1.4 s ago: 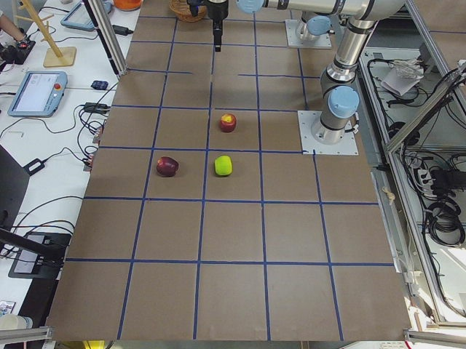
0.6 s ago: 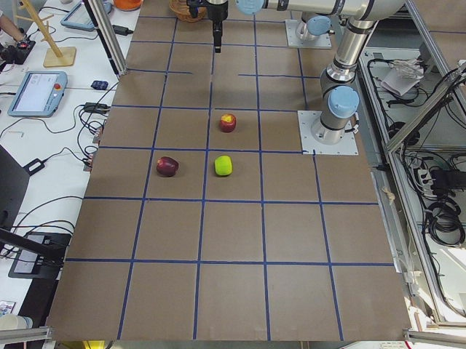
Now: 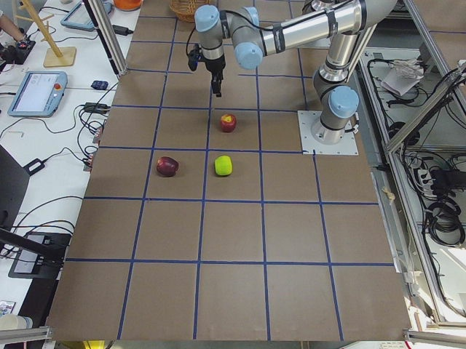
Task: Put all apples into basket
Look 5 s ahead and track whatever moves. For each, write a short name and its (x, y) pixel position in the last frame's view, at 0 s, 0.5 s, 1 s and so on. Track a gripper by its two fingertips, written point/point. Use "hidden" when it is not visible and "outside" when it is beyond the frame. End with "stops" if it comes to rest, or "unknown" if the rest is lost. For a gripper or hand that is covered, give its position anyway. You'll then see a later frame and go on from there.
red-yellow apple: (228, 123) (228, 123) (229, 123) (224, 105) (217, 80) (215, 72) (215, 71) stops
robot's left gripper: (219, 96)/(221, 81) (224, 122)/(227, 107) (228, 130)/(231, 115) (227, 126)/(227, 114) (218, 87)/(214, 76) (219, 75)/(215, 65) (212, 74)/(206, 60) (209, 89)/(206, 75) (214, 132)/(217, 114) (219, 167)/(225, 149) (224, 175)/(229, 158)
robot's right gripper: outside outside outside outside outside outside (225, 8)/outside (218, 27)/(221, 19) (217, 55)/(221, 46) (218, 68)/(221, 59) (216, 75)/(219, 66)

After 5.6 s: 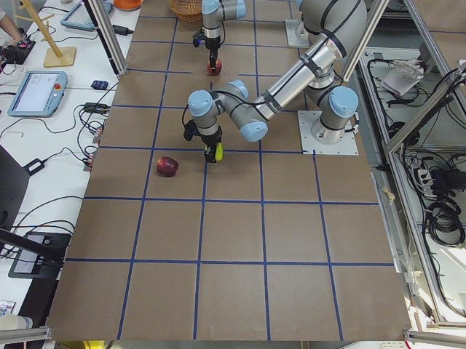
green apple: (215, 152) (209, 105) (206, 71) (209, 70) (213, 68) stops
dark red apple: (167, 167) (167, 167) (167, 167) (167, 167) (167, 167) (167, 167) (167, 167) (167, 167) (169, 163) (173, 158) (180, 144)
robot's left gripper: (215, 162)/(219, 147) (206, 112)/(206, 98) (210, 73)/(207, 61) (216, 75)/(213, 63) (207, 70)/(203, 57) (180, 87)/(179, 72) (159, 141)/(168, 124) (159, 167)/(170, 152) (161, 175)/(172, 160) (163, 175)/(172, 161) (180, 153)/(186, 138)
robot's right gripper: (215, 74)/(216, 66) (204, 46)/(207, 39) (190, 8)/outside outside outside outside outside outside (202, 30)/(196, 21) (218, 54)/(210, 45) (218, 67)/(210, 58)

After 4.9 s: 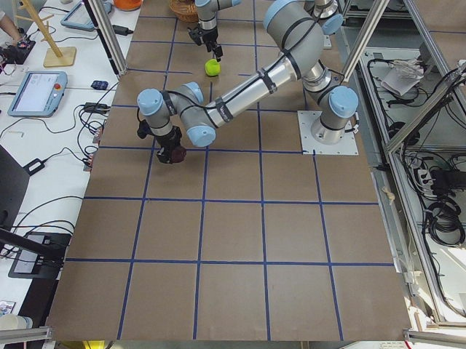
green apple: (213, 68) (211, 67) (210, 66) hidden hidden hidden hidden (191, 2) stops
dark red apple: (175, 154) (192, 118) (209, 82) (217, 70) (221, 67) (221, 65) (214, 66) stops
robot's left gripper: (172, 162)/(180, 147) (197, 125)/(199, 110) (211, 85)/(211, 74) (217, 82)/(215, 71) (224, 74)/(221, 63) (219, 73)/(218, 62) (214, 73)/(213, 62) (213, 71)/(212, 58) (223, 59)/(222, 45) (223, 58)/(224, 44) (229, 59)/(229, 45)
robot's right gripper: (219, 64)/(211, 55) (218, 71)/(210, 62) (217, 74)/(209, 66) (208, 60)/(202, 51) (193, 14)/(192, 5) outside (190, 4)/outside (191, 5)/outside outside (197, 15)/(196, 6) (212, 43)/(207, 34)

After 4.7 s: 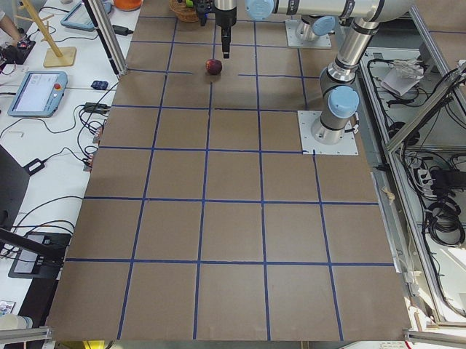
dark red apple: (213, 67) (213, 67) (213, 67) (211, 64) (208, 60) (205, 57) (200, 41) (194, 23) (188, 5) stops
robot's left gripper: (227, 59)/(227, 45) (227, 59)/(228, 45) (224, 57)/(225, 43) (223, 57)/(224, 42) (222, 56)/(223, 42) (222, 56)/(223, 42) (216, 56)/(218, 41) (214, 55)/(215, 40) (217, 54)/(218, 40) stops
robot's right gripper: (204, 29)/(200, 20) (215, 53)/(210, 44) (216, 65)/(211, 56) (218, 70)/(212, 61) (218, 73)/(213, 65) (210, 67)/(206, 60) (191, 26)/(191, 18) (189, 5)/outside (191, 7)/outside (190, 0)/outside outside

